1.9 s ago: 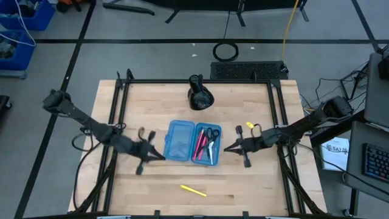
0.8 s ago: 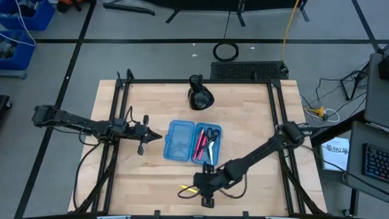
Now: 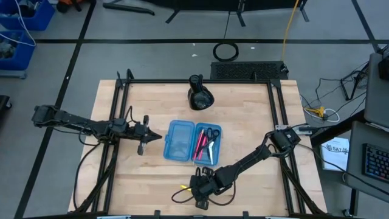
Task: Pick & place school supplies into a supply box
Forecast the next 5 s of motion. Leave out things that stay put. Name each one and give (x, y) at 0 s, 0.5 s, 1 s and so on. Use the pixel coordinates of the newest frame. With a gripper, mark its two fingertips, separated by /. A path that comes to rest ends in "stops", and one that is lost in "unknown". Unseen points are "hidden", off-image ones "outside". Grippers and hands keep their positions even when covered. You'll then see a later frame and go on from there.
yellow pen: (193, 191) (193, 191) (198, 187) (199, 167) (200, 158) (201, 149) (201, 140) (203, 138) stops
robot's right gripper: (196, 195)/(197, 189) (204, 189)/(204, 188) (202, 189)/(202, 189) (201, 166)/(201, 166) (203, 150)/(204, 149) (199, 141)/(200, 141) (200, 140)/(201, 140) (203, 140)/(203, 140) (207, 140)/(207, 140) (204, 139)/(206, 139) (198, 140)/(202, 139)

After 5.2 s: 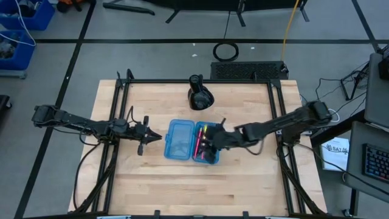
robot's left gripper: (162, 137)/(162, 139) (164, 134)/(164, 135) (156, 141)/(156, 141) (146, 130)/(146, 130) (152, 137)/(152, 137) (153, 137)/(153, 139) (156, 129)/(156, 130) (155, 133)/(155, 134) (156, 132)/(156, 132) stops
robot's right gripper: (198, 145)/(200, 141) (220, 145)/(220, 144) (235, 143)/(235, 143) (239, 138)/(239, 138) (239, 138)/(239, 138) (239, 137)/(239, 137) (243, 125)/(243, 125) (242, 124)/(242, 124) (245, 121)/(245, 121) stops

